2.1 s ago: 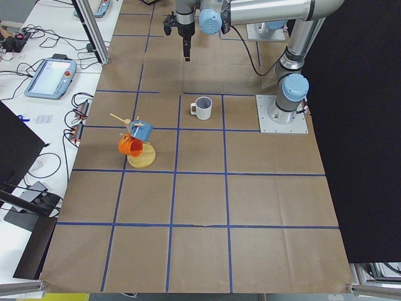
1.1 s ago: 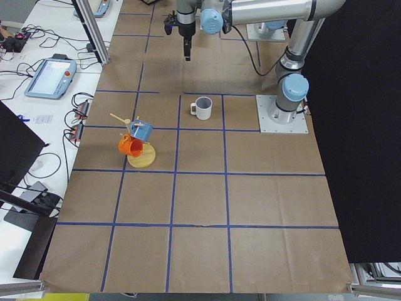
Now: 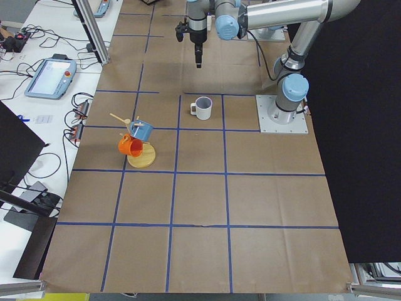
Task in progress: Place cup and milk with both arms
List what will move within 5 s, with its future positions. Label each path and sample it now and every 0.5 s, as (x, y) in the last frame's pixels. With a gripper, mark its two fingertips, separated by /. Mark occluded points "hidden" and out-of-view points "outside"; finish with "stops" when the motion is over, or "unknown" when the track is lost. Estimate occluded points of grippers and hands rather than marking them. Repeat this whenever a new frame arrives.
white mug: (202, 108) (202, 108) (202, 108) (202, 108) (202, 108) (202, 108) (194, 99) (183, 89) (170, 77) (158, 66) (155, 62)
robot's left gripper: (199, 68)/(200, 56) (197, 84)/(200, 72) (204, 107)/(206, 94) (204, 113)/(206, 99) (203, 116)/(204, 103) (205, 114)/(205, 108) (201, 109)/(201, 109) (185, 87)/(185, 87) (167, 65)/(167, 65) (155, 64)/(155, 64) (155, 63)/(155, 63)

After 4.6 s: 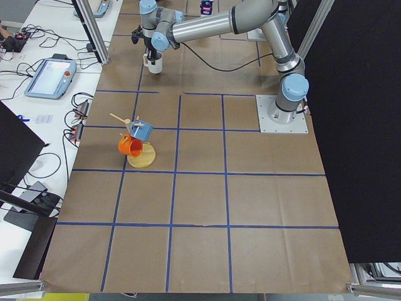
robot's left gripper: (154, 64)/(154, 64) (155, 64)/(155, 64) (156, 64)/(156, 64) (157, 64)/(157, 63) (157, 64)/(158, 58) (167, 51)/(170, 40) (196, 52)/(197, 41) (202, 57)/(201, 45) (205, 53)/(204, 41) (209, 46)/(208, 34) (210, 47)/(210, 35)
robot's right gripper: outside outside outside outside outside outside (202, 0)/outside (205, 7)/outside (206, 8)/(206, 0) (206, 7)/(206, 2) outside

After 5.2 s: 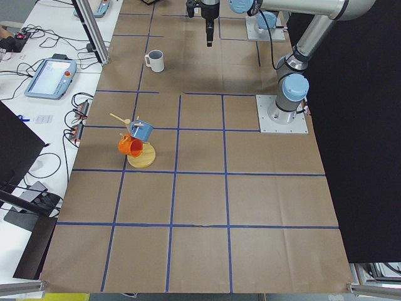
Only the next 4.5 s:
blue and white milk carton: hidden hidden hidden (159, 29) (159, 36) (158, 42) stops
robot's right gripper: outside outside (160, 5)/(160, 0) (160, 26)/(160, 21) (159, 34)/(160, 29) (157, 37)/(158, 32) (154, 35)/(156, 26) (157, 19)/(158, 10) (175, 0)/outside outside

